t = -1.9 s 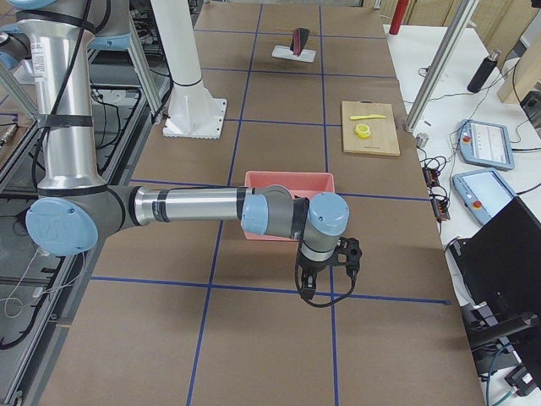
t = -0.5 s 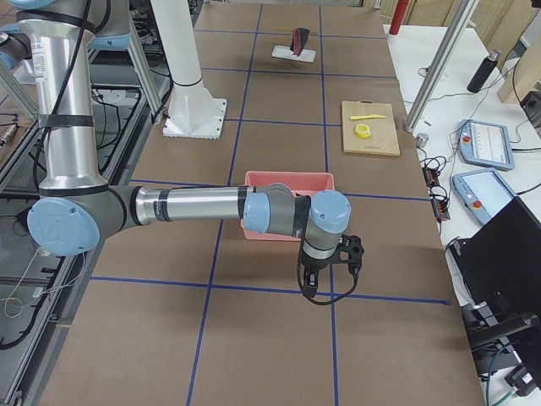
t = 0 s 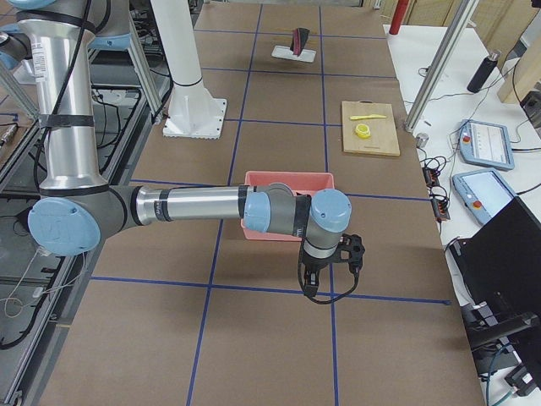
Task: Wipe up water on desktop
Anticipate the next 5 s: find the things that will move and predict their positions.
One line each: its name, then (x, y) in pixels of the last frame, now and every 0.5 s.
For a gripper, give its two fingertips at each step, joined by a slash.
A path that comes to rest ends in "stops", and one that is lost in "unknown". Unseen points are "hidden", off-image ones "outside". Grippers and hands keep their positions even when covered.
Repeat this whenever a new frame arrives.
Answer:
pink and grey cloth: (299, 41) (299, 41) (299, 41) (299, 41) (299, 41) (299, 41) (299, 41) (299, 41) (304, 35) (310, 26) (317, 21)
robot's left gripper: outside outside outside (317, 3)/(318, 9) (311, 20)/(311, 26) (308, 26)/(307, 31) (304, 28)/(304, 33) (303, 31)/(303, 32) (302, 29)/(302, 29) (307, 16)/(307, 16) (322, 7)/(322, 7)
robot's right gripper: (309, 260)/(307, 290) (310, 259)/(309, 290) (311, 257)/(310, 287) (311, 256)/(311, 286) (313, 257)/(313, 287) (312, 258)/(312, 288) (313, 257)/(313, 287) (314, 255)/(314, 285) (314, 255)/(314, 284) (315, 249)/(315, 279) (326, 221)/(329, 249)

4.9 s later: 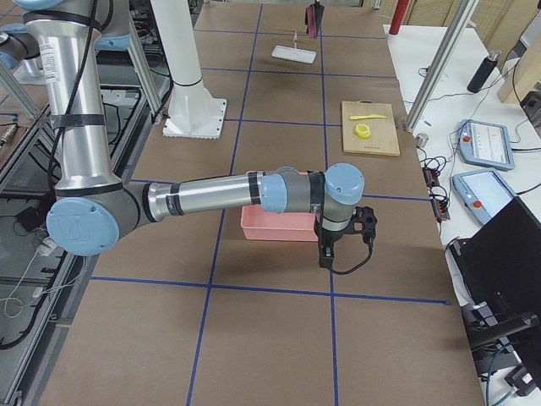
pink and grey cloth: (314, 19) (326, 25) (330, 33) (327, 43) (320, 54) (314, 64) (308, 74) (302, 83) (300, 86) (299, 87) (303, 92)
robot's left gripper: (318, 8)/(319, 8) (330, 11)/(330, 11) (333, 27)/(334, 27) (326, 44)/(327, 44) (317, 55)/(317, 55) (313, 59)/(313, 59) (312, 64)/(313, 64) (308, 68)/(308, 69) (306, 72)/(306, 72) (306, 72)/(306, 72) (308, 72)/(313, 72)
robot's right gripper: (323, 230)/(324, 259) (327, 197)/(338, 221) (340, 149)/(353, 170) (333, 109)/(349, 124) (314, 90)/(330, 103) (302, 84)/(319, 94) (295, 81)/(311, 91) (291, 82)/(306, 91) (294, 85)/(302, 90) (297, 88)/(297, 89) (297, 88)/(297, 88)

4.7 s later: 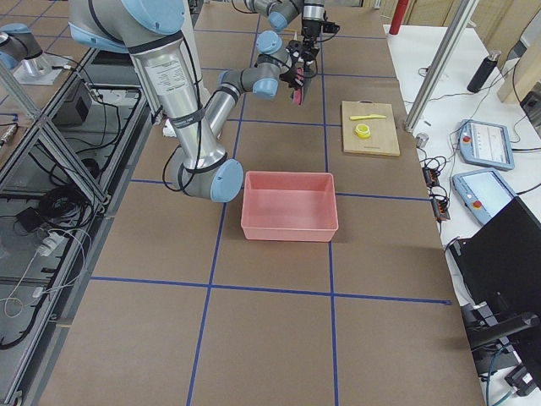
pink and grey cloth: (299, 87) (307, 97) (315, 106) (322, 118) (329, 135) (332, 149) (313, 147) (293, 145) (276, 134) (260, 123) (271, 128)
robot's left gripper: (306, 72)/(306, 72) (311, 70)/(317, 70) (318, 47)/(328, 46) (326, 24)/(334, 23) (329, 14)/(335, 14) (329, 12)/(336, 12) (331, 5)/(334, 6) outside stops
robot's right gripper: (297, 88)/(297, 88) (296, 90)/(296, 90) (306, 97)/(306, 98) (325, 113)/(325, 113) (336, 132)/(336, 132) (331, 146)/(332, 146) (309, 145)/(309, 145) (285, 137)/(286, 137) (263, 123)/(264, 124) (257, 114)/(258, 114) (279, 126)/(280, 126)

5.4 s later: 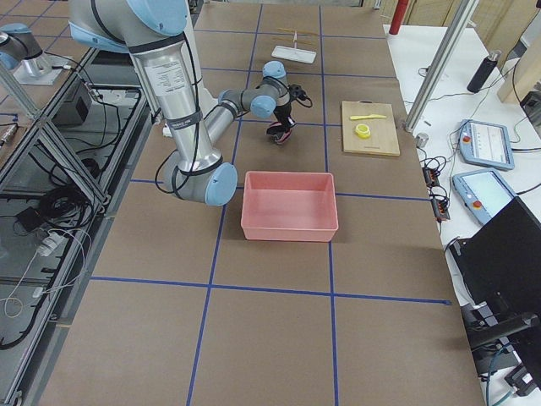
pink and grey cloth: (280, 132) (291, 140) (303, 148) (314, 155) (293, 145) (277, 145) (268, 145) (279, 147) (297, 148) (314, 149) (321, 148)
robot's left gripper: outside outside outside outside/(316, 0) stops
robot's right gripper: (295, 136)/(295, 137) (314, 147)/(314, 148) (322, 155)/(322, 155) (312, 152)/(312, 152) (291, 141)/(291, 141) (267, 135)/(267, 136) (266, 144)/(266, 144) (283, 153)/(283, 153) (300, 159)/(300, 159) (316, 154)/(317, 154) (333, 133)/(333, 134)

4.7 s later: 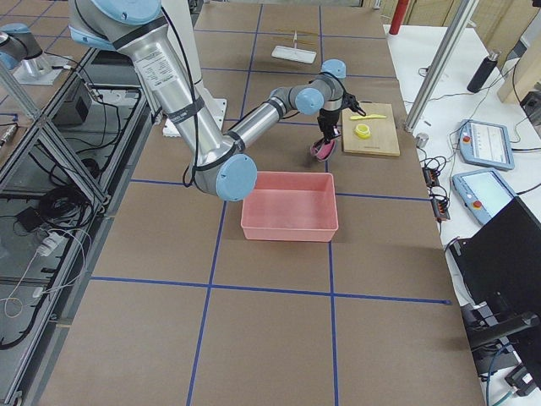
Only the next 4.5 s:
pink and grey cloth: (323, 149) (320, 148) (316, 149) (312, 175) (307, 201) stops
robot's left gripper: outside outside outside outside outside outside outside outside/(304, 0) stops
robot's right gripper: (325, 144)/(326, 144) (336, 125)/(337, 126) (316, 140)/(316, 140) (304, 166)/(304, 166) (311, 167)/(317, 180) (319, 196)/(326, 218) (316, 230)/(319, 258) (303, 254)/(300, 284) (299, 261)/(296, 291) (300, 266)/(299, 296)

